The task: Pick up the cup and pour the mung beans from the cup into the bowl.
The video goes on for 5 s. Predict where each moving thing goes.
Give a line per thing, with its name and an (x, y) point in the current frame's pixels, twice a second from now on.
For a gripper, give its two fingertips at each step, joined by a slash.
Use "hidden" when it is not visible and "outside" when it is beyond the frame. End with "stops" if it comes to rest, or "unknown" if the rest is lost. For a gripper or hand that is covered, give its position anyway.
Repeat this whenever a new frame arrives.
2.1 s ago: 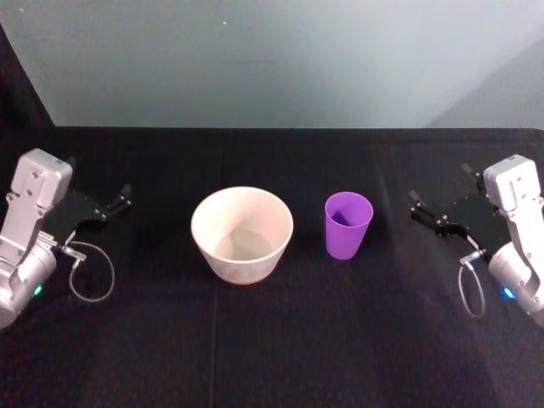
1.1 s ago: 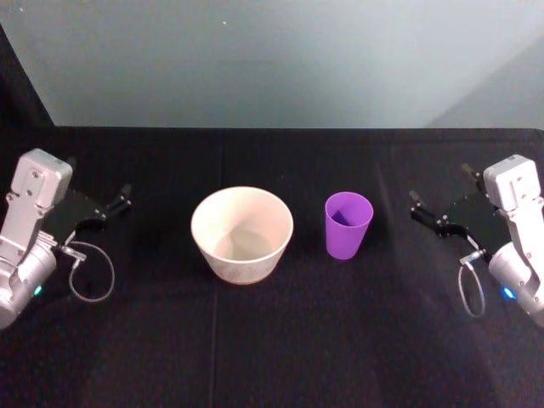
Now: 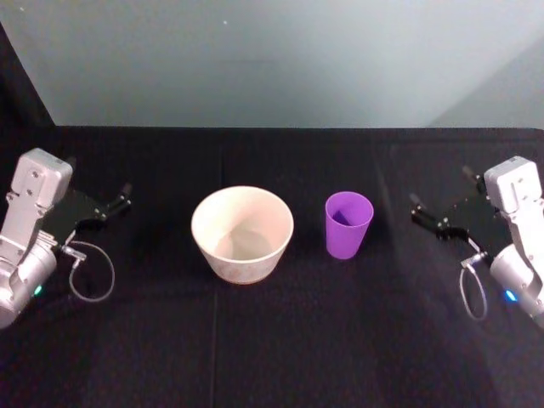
purple plastic cup: (347, 224) (347, 224) (347, 224) (347, 224) (347, 224) (346, 219) (346, 200) (348, 174) stops
robot's right gripper: (414, 200)/(463, 174) (388, 242)/(431, 213) (347, 254)/(386, 224) (324, 239)/(363, 211) (321, 231)/(360, 205) (323, 226)/(352, 207) (324, 205)/(354, 185) (323, 180)/(353, 159) stops

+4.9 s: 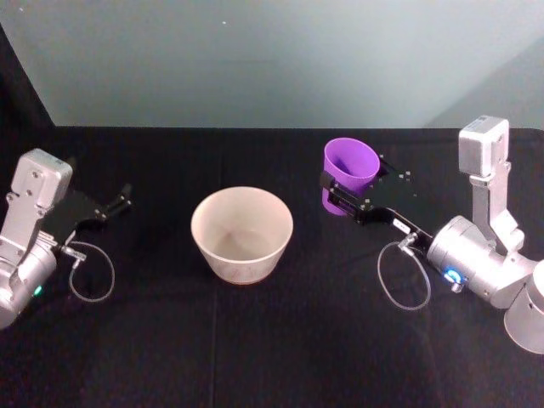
purple plastic cup: (348, 174) (348, 174) (348, 174) (348, 174) (348, 174) (348, 174) (348, 174) (348, 174) (331, 174) (314, 174) (300, 174)
robot's right gripper: (323, 180)/(353, 159) (323, 180)/(354, 159) (323, 180)/(354, 159) (323, 180)/(354, 159) (323, 180)/(354, 159) (323, 180)/(354, 159) (323, 180)/(354, 159) (323, 180)/(354, 159) (317, 181)/(347, 155) (295, 193)/(317, 155) (285, 189)/(299, 148)

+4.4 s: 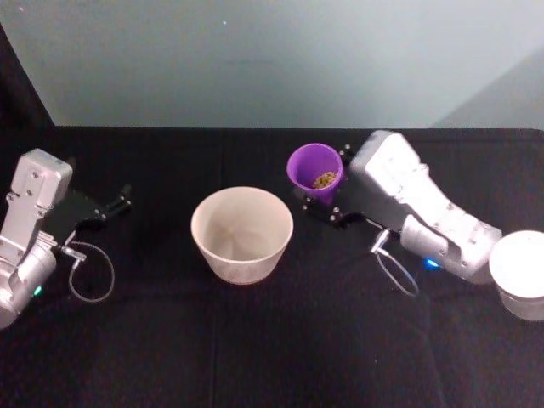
purple plastic cup: (316, 174) (303, 174) (290, 173) (276, 173) (273, 180) (270, 184) stops
green mung beans: (324, 182) hidden hidden hidden hidden (261, 200) (258, 203) (255, 205) (250, 219) (246, 231) (244, 235)
robot's right gripper: (300, 192)/(324, 156) (286, 189)/(302, 148) (278, 187)/(284, 144) (270, 189)/(271, 148) (265, 195)/(261, 156) (265, 203)/(256, 167) (267, 201)/(256, 166) (267, 202)/(255, 167) stops

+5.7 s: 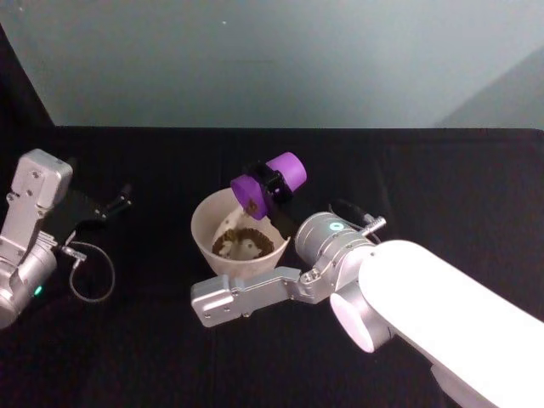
purple plastic cup: (268, 184) (267, 184) (266, 184) (263, 178) (263, 174) (284, 154) (316, 140) (334, 157) (331, 185) (334, 202) (333, 212)
robot's right gripper: (265, 202)/(250, 170) (264, 202)/(249, 170) (264, 201)/(248, 170) (264, 195)/(240, 169) (265, 186)/(235, 166) (273, 173)/(264, 138) (307, 147)/(333, 111) (314, 166)/(345, 143) (312, 192)/(338, 169) (312, 213)/(334, 191) (310, 220)/(340, 191)

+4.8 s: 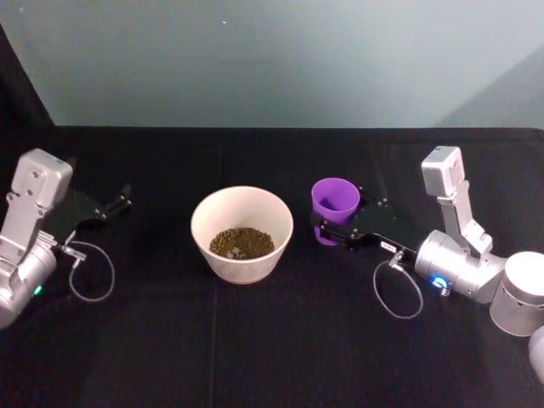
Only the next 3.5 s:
robot's right gripper: (312, 219)/(337, 194) (315, 200)/(348, 169) (319, 174)/(357, 140) (359, 162)/(405, 139) (386, 169)/(433, 151) (382, 192)/(427, 174) (379, 188)/(425, 168) (373, 180)/(420, 159)

